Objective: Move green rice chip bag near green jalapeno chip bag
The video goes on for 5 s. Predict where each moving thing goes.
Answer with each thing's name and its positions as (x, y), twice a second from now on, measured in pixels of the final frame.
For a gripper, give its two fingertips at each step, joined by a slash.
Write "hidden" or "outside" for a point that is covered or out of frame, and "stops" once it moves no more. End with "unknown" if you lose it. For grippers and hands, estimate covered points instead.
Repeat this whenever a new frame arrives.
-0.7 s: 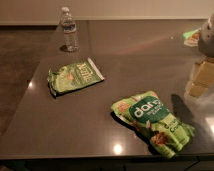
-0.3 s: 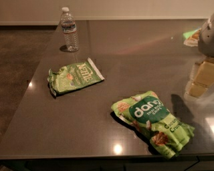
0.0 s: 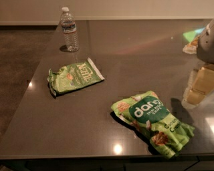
green Dang rice chip bag: (153, 123) (153, 123) (153, 123) (153, 123) (153, 123) (152, 121) (149, 116) (147, 109) (140, 95) (127, 81) (116, 75)
robot gripper: (186, 106)/(184, 50) (183, 122)/(184, 66) (179, 134)/(183, 77) (174, 142)/(181, 85) (170, 148)/(177, 91) (167, 147)/(174, 100) (165, 136)/(168, 118) (161, 122)/(164, 108) (154, 103)/(157, 91) (140, 88)/(144, 78) (129, 82)/(133, 73)

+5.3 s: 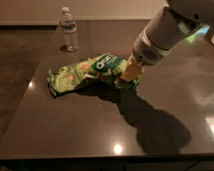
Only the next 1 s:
green Dang rice chip bag: (109, 71) (108, 76) (108, 80)
robot gripper: (122, 78)/(125, 70) (118, 84)/(126, 65) (115, 90)/(127, 59)

